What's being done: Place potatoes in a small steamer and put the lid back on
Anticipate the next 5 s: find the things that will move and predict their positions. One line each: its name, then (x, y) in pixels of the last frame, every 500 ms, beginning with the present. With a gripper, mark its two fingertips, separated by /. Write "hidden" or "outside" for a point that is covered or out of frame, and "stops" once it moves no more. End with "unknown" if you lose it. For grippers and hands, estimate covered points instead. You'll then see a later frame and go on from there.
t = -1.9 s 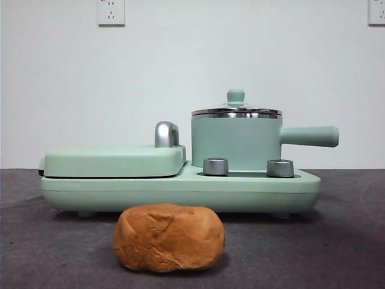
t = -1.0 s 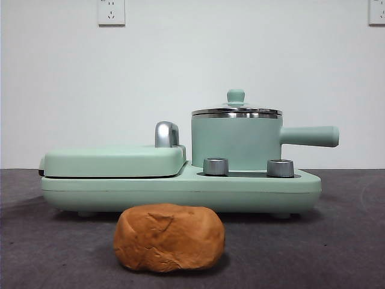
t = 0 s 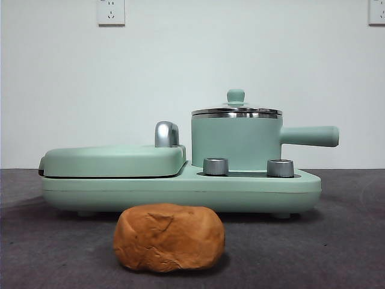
glass lid with green knob: (236, 107) (236, 107) (236, 107) (236, 107) (236, 107) (236, 107) (236, 107) (236, 107) (237, 106) (235, 88) (222, 74)
left gripper: outside outside outside (109, 14)/(130, 9) (169, 58)/(190, 46) (202, 80)/(224, 72) (227, 96)/(248, 92) (232, 98)/(248, 95) (237, 97)/(248, 94) (235, 76)/(246, 73) (224, 57)/(235, 55)
right gripper: outside outside (332, 2)/(354, 14) (334, 5)/(359, 17) (335, 6)/(360, 17) (336, 7)/(364, 18) (337, 8)/(366, 19) (337, 8)/(366, 19) (337, 8)/(366, 19) (339, 10)/(367, 21) (341, 13)/(369, 24)

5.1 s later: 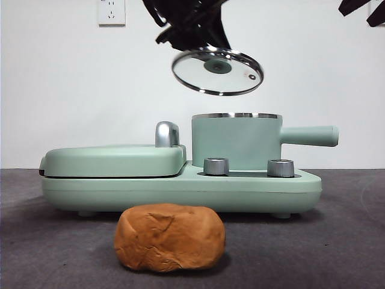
glass lid with green knob: (218, 71) (187, 30) (138, 10) (80, 19) (66, 11) stops
brown potato: (169, 237) (169, 237) (169, 237) (169, 237) (169, 237) (169, 237) (170, 238) (238, 74) (260, 61) (243, 89) (236, 111)
right gripper: (342, 14)/(369, 25) (343, 15)/(370, 26) (342, 15)/(370, 27) (300, 51)/(318, 65) (229, 137)/(242, 140) (181, 207)/(197, 195) (176, 242)/(196, 222) (232, 67)/(272, 75) (253, 55)/(286, 58) (237, 86)/(264, 87) (231, 118)/(254, 119)

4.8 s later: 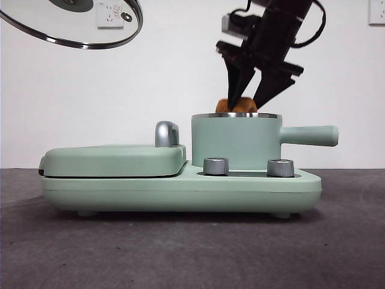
glass lid with green knob: (67, 10) (67, 10) (67, 10) (69, 11) (97, 26) (137, 46) (200, 77) (224, 96) (234, 103) (235, 106) (236, 106)
left gripper: outside outside outside outside outside (140, 30)/(154, 25) (200, 60)/(213, 57) (225, 83)/(237, 80) (234, 92)/(246, 90) (236, 96)/(247, 93) (236, 96)/(248, 93)
right gripper: (230, 109)/(254, 110) (232, 132)/(253, 132) (236, 68)/(264, 74) (290, 72)/(323, 75) (344, 44)/(359, 50) (384, 24)/(384, 32) (383, 25)/(384, 33) (383, 26)/(384, 33) outside outside outside

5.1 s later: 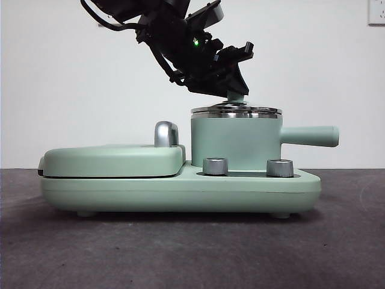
left gripper: (236, 96)/(248, 93) (234, 97)/(246, 94) (230, 99)/(244, 96) (221, 87)/(239, 83) (186, 39)/(205, 28) (130, 27)/(150, 11) (70, 45)/(92, 26) (56, 55)/(64, 47) (58, 52)/(61, 47) outside outside
right gripper: outside outside outside outside outside (353, 56)/(384, 67) (294, 79)/(330, 92) (295, 89)/(313, 95) (294, 87)/(301, 90) (293, 86)/(298, 89) (292, 85)/(297, 88)

